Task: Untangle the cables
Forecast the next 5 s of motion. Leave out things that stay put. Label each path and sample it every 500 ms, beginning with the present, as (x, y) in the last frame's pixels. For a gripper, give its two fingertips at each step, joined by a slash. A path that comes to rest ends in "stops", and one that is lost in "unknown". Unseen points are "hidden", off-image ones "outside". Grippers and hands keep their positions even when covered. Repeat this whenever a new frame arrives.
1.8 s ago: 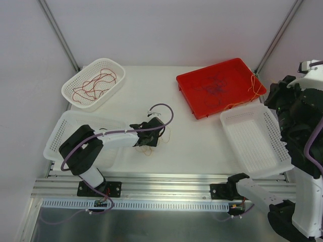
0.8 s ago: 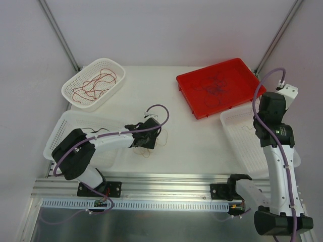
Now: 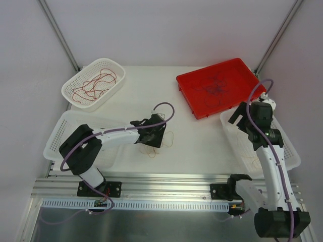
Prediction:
thin yellow cable: (157, 144) (160, 144) (162, 145) (162, 145) (173, 136) (183, 135) (185, 134) (186, 134) (185, 134) (198, 125) (222, 117)
thin yellow cable: (152, 147) (155, 148) (157, 148) (157, 148) (169, 145) (180, 144) (183, 143) (183, 144) (182, 144) (174, 141) (174, 136)
robot's left gripper: (152, 143)/(159, 145) (155, 141)/(166, 144) (150, 139)/(163, 143) (153, 136)/(164, 138) (150, 138)/(161, 140) (148, 140)/(159, 142) (163, 142)/(174, 145) (174, 144)/(182, 151) (180, 147)/(180, 147) (161, 145)/(162, 145) (143, 141)/(143, 141)
robot's right gripper: (233, 118)/(250, 128) (188, 131)/(201, 131) (176, 137)/(181, 137) (176, 137)/(176, 137) (183, 122)/(183, 122) (190, 115)/(190, 115) (191, 114)/(191, 114) (191, 115)/(191, 115) (191, 115)/(191, 115) (215, 102)/(215, 102) (260, 91)/(260, 91)

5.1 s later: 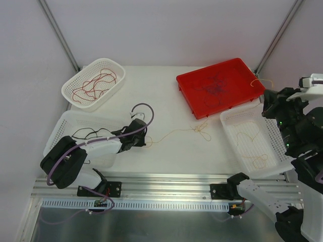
thin yellow cable: (227, 116) (244, 124) (255, 138) (237, 139) (190, 137) (191, 145) (191, 146) (193, 145) (196, 144) (202, 140) (222, 135)
thin yellow cable: (174, 136) (173, 138) (173, 139) (171, 137) (161, 132) (157, 137) (155, 137) (155, 137) (153, 137) (152, 136) (148, 133)
robot's left gripper: (143, 141)/(143, 141) (141, 139)/(142, 139) (142, 137)/(142, 137) (143, 137)/(143, 137) (143, 130)/(143, 130) (139, 129)/(152, 131) (152, 126)/(164, 130) (160, 127)/(170, 130) (163, 127)/(169, 130) (163, 126)/(163, 126) (149, 119)/(149, 119)
robot's right gripper: (268, 90)/(268, 90) (301, 90)/(301, 90) outside (302, 109)/(302, 109) (203, 130)/(203, 130) (196, 140)/(208, 138) (175, 135)/(184, 132) (181, 137)/(181, 137) (182, 139)/(182, 139) (191, 136)/(191, 136) (239, 122)/(239, 122)

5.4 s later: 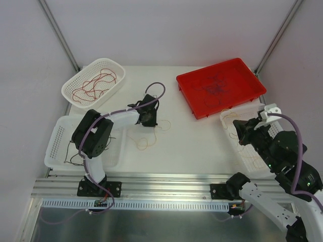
thin yellow cable: (235, 131) (244, 132) (253, 139) (251, 147) (249, 149) stops
thin yellow cable: (149, 135) (159, 151) (161, 154) (161, 154) (161, 154) (161, 154) (161, 154) (166, 153) (190, 149) hidden (247, 140)
robot's left gripper: (155, 126)/(155, 126) (168, 140)/(173, 142) (160, 132)/(174, 137) (136, 115)/(154, 117) (108, 109)/(128, 111) (93, 117)/(114, 117) (83, 119)/(105, 116) stops
robot's right gripper: (235, 120)/(235, 120) (244, 109)/(244, 109) (272, 103)/(272, 103) (252, 138)/(254, 140) (238, 122)/(255, 132) (181, 136)/(196, 130) (150, 163)/(160, 151) (154, 155)/(155, 154) (174, 134)/(174, 134) (229, 93)/(229, 93) (261, 117)/(261, 117)

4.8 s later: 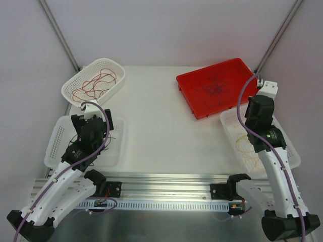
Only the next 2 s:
robot's left gripper: (83, 120)/(104, 116) (83, 120)/(105, 116) (85, 119)/(106, 116) (73, 120)/(95, 120) (64, 144)/(85, 146)
robot's right gripper: (258, 106)/(258, 106) (264, 120)/(272, 126) (263, 112)/(281, 126) (272, 113)/(294, 127) (275, 142)/(301, 151)

